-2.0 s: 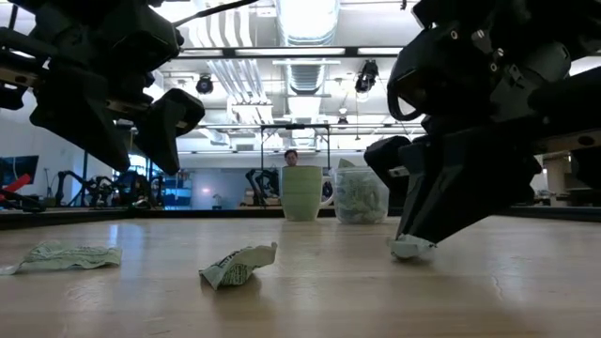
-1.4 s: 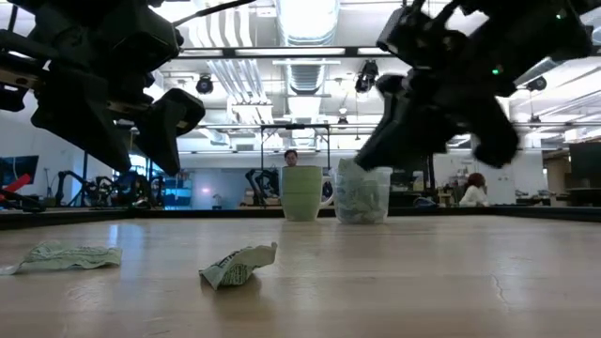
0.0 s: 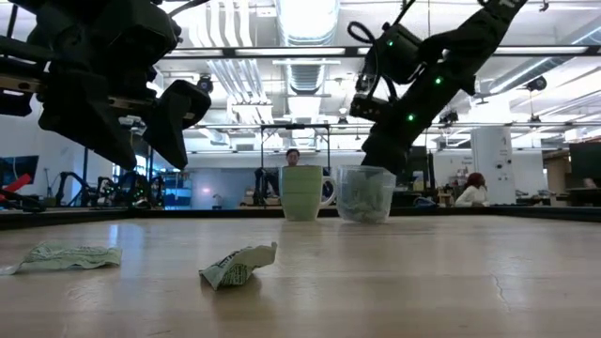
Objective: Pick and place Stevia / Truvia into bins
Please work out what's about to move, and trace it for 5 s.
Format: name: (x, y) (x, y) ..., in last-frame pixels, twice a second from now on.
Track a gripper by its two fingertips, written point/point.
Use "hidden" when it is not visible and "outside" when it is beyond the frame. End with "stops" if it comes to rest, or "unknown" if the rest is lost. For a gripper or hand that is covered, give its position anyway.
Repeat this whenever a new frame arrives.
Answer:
flat green sweetener packet: (64, 258) (64, 258) (64, 258) (66, 258) (69, 257) (102, 250) (182, 231) (311, 118) (346, 137) (352, 158) (357, 174)
robot's left gripper: (179, 163)/(135, 164) (179, 163)/(135, 164) (178, 164)/(135, 164) (150, 173)/(91, 166) (100, 247)/outside (77, 264)/(31, 265) (176, 231)/(174, 232) (303, 122)/(303, 123) (341, 139)/(341, 139) (353, 161)/(353, 161) (349, 152)/(353, 158)
robot's right gripper: (357, 180)/(357, 180) (354, 178)/(354, 178) (356, 171)/(358, 167) (370, 138)/(370, 136) (381, 109)/(376, 108) (382, 110)/(378, 109) (382, 110)/(378, 109) (384, 112)/(381, 111) (389, 114)/(385, 113) (393, 116)/(390, 116) (393, 116)/(390, 116)

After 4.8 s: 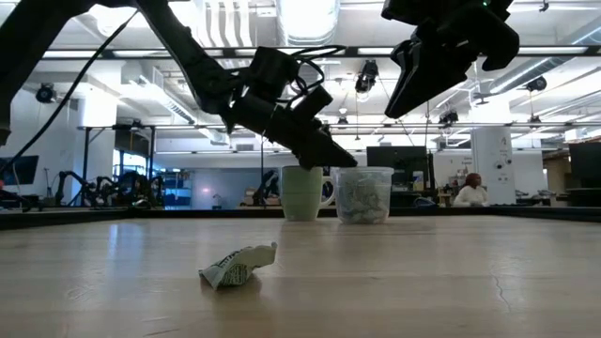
crumpled green sweetener packet: (238, 266) (238, 266) (238, 266) (238, 266) (238, 266) (237, 266) (237, 267) (237, 269) (235, 263) (235, 248) (282, 154)
robot's left gripper: (351, 159)/(354, 163) (318, 138)/(316, 140) (232, 127)/(209, 126) (205, 132)/(187, 135) (204, 139)/(187, 141) stops
robot's right gripper: (393, 116)/(390, 116) (388, 113)/(384, 114) (338, 77)/(328, 81) (300, 148)/(276, 153) (278, 200)/(224, 199) (266, 234)/(223, 224) (263, 241)/(227, 231) (265, 247)/(236, 239) (258, 258)/(237, 249) (245, 252)/(243, 251) (281, 138)/(281, 138)

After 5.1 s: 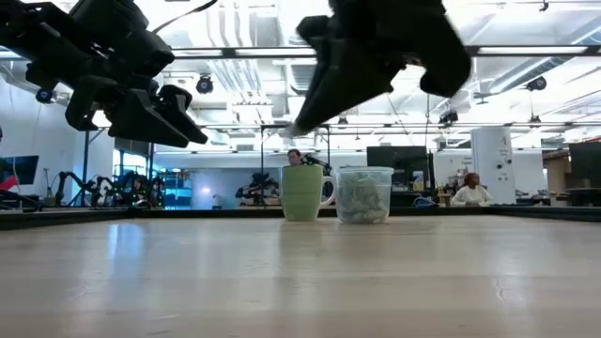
crumpled green sweetener packet: (293, 131) (332, 149) (347, 161) (350, 171) (355, 179) (358, 184) (358, 181) (359, 182) stops
robot's right gripper: (301, 126)/(301, 126) (334, 128)/(334, 128) (346, 161)/(346, 161) (349, 167)/(349, 167) (359, 183)/(359, 183) (355, 180)/(355, 180) (354, 165)/(355, 164) (360, 169)/(361, 167) (363, 187)/(363, 187) (360, 181)/(361, 180) (358, 160)/(360, 159)

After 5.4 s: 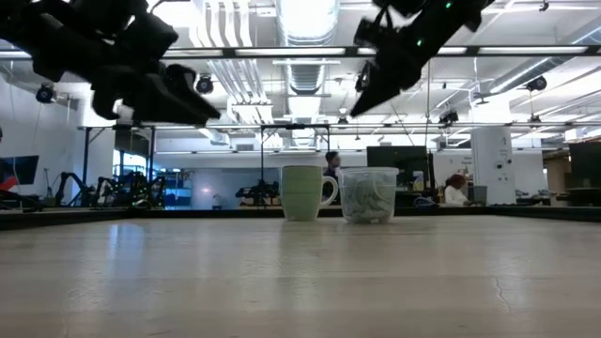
robot's left gripper: (217, 118)/(204, 124) (204, 63)/(203, 62) (166, 66)/(162, 62) (160, 79)/(154, 72) (159, 92)/(150, 84) (161, 101)/(152, 95) (161, 104)/(152, 98) (161, 104)/(152, 99) (161, 107)/(152, 102) (162, 114)/(152, 111) (162, 117)/(153, 114)
robot's right gripper: (353, 119)/(353, 119) (383, 61)/(383, 63) (409, 70)/(409, 73) (413, 59)/(411, 63) (431, 39)/(427, 44) (445, 45)/(441, 50) (460, 53)/(455, 57) (478, 56)/(471, 60) (483, 72)/(477, 75) (482, 80)/(475, 81) (481, 80)/(475, 81)

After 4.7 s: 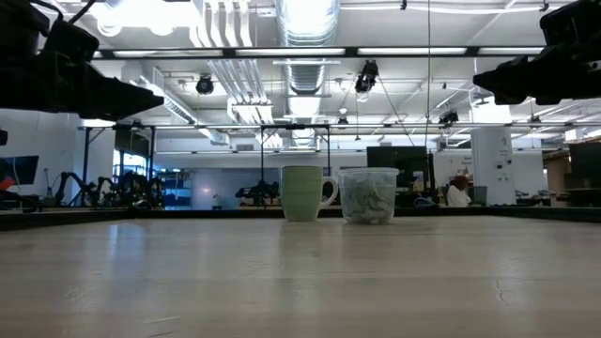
robot's left gripper: (162, 116)/(153, 113) (162, 118)/(153, 114) (163, 126)/(153, 123) (163, 131)/(154, 129) (160, 104)/(149, 99) (159, 105)/(149, 99) (159, 105)/(148, 98) (161, 111)/(149, 106) stops

